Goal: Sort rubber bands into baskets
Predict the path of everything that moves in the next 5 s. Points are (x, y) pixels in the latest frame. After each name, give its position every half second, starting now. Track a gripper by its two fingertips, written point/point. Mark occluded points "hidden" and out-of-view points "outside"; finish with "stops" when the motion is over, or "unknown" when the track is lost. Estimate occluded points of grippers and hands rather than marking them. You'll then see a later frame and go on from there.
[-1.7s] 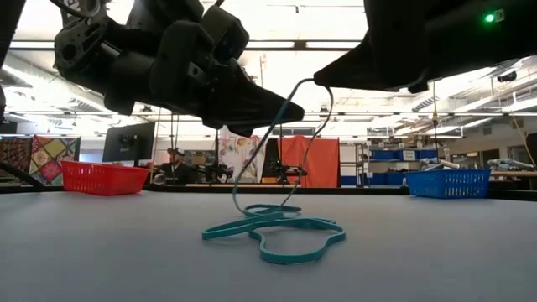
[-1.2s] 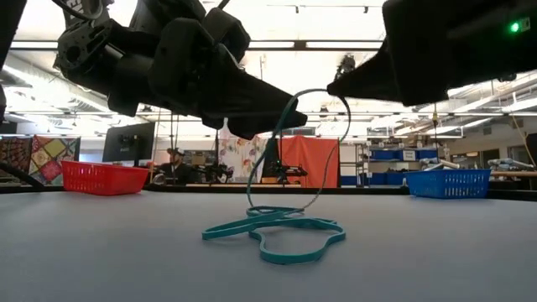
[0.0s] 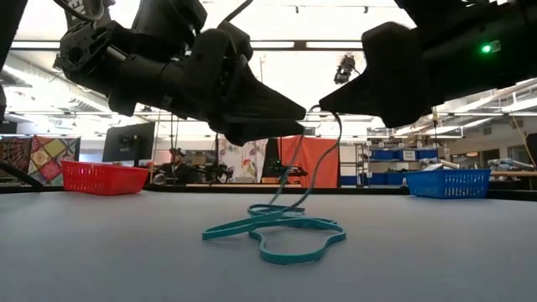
teal rubber band: (302, 161) (294, 158) (276, 155) (219, 153) (163, 151) hidden hidden hidden hidden hidden hidden
teal rubber band: (284, 214) (284, 214) (274, 212) (228, 204) (181, 196) (171, 196) (171, 196) (171, 196) (171, 196) (173, 196) (175, 195)
robot's left gripper: (302, 130)/(304, 114) (306, 123)/(303, 110) (301, 140)/(301, 140) (241, 121)/(241, 121) (165, 107)/(165, 107) (160, 110)/(160, 110) (124, 124)/(124, 124) (114, 154)/(117, 155) (165, 148)/(172, 146) (166, 191)/(167, 191) (169, 204)/(169, 205)
robot's right gripper: (323, 106)/(323, 106) (324, 98)/(324, 98) (314, 96)/(317, 96) (307, 97)/(320, 97) (299, 125)/(309, 128) (300, 146)/(309, 150) (306, 158)/(315, 163) (307, 159)/(316, 165) (307, 159)/(316, 166) (320, 158)/(329, 168) (330, 161)/(337, 173)

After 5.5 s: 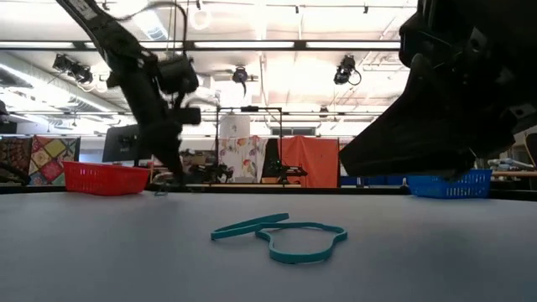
teal rubber band: (174, 187) (156, 161) (134, 158) hidden hidden hidden hidden hidden hidden hidden hidden
teal rubber band: (279, 238) (279, 238) (279, 238) (279, 238) (279, 238) (279, 238) (277, 238) (264, 234) (258, 209) (252, 183) (247, 165)
robot's left gripper: (180, 184)/(180, 184) (146, 128)/(146, 128) (118, 143)/(119, 143) (114, 148)/(126, 151) (165, 147)/(173, 145) (201, 104)/(199, 94) (214, 120)/(205, 113) (220, 135)/(204, 127) (204, 120)/(181, 107) (217, 125)/(204, 115) (229, 126)/(223, 116)
robot's right gripper: (343, 160)/(348, 171) (336, 168)/(342, 176) (319, 187)/(322, 190) (291, 174)/(287, 179) (276, 170)/(273, 177) (289, 174)/(280, 181) (291, 225)/(286, 222) (298, 242)/(285, 237) (286, 237)/(286, 236) (256, 113)/(256, 112) (251, 93)/(251, 93)

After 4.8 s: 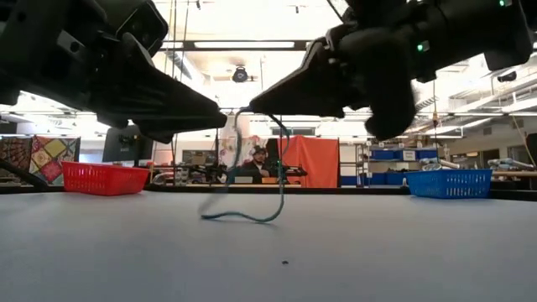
teal rubber band: (248, 168) (246, 160) (237, 156) (249, 174) (252, 171) (208, 157) (150, 144) (118, 148) hidden hidden hidden
robot's left gripper: (223, 121)/(215, 110) (238, 132)/(235, 121) (243, 134)/(239, 124) (245, 133)/(244, 131) (250, 126)/(250, 126) (209, 115)/(209, 115) (162, 105)/(162, 105) (127, 116)/(127, 116) (112, 125)/(124, 125) (148, 78)/(153, 68) (152, 36)/(143, 21)
robot's right gripper: (253, 106)/(253, 106) (247, 89)/(247, 89) (247, 88)/(247, 88) (252, 86)/(254, 84) (263, 106)/(268, 105) (283, 150)/(287, 151) (287, 159)/(292, 161) (288, 161)/(292, 163) (318, 110)/(324, 113) (376, 50)/(375, 64) (416, 4)/(415, 5)

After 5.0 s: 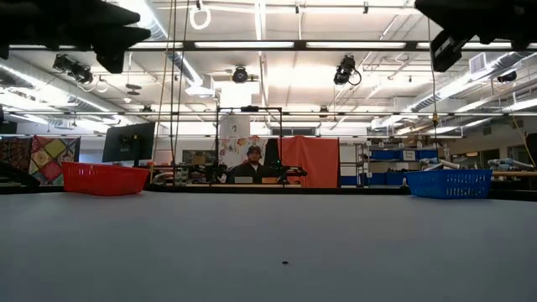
robot's left gripper: (152, 36)/(143, 21) (142, 46)/(137, 41) (135, 60)/(131, 57) (129, 66)/(125, 63) (126, 52)/(122, 48) (121, 46)/(117, 42) (125, 55)/(121, 51) (125, 69)/(121, 65) stops
robot's right gripper: (416, 4)/(415, 5) (414, 20)/(413, 21) (413, 33)/(412, 34) (418, 27)/(418, 28) (431, 24)/(431, 24) (434, 42)/(433, 43) (430, 63)/(429, 64) (430, 50)/(429, 52) stops

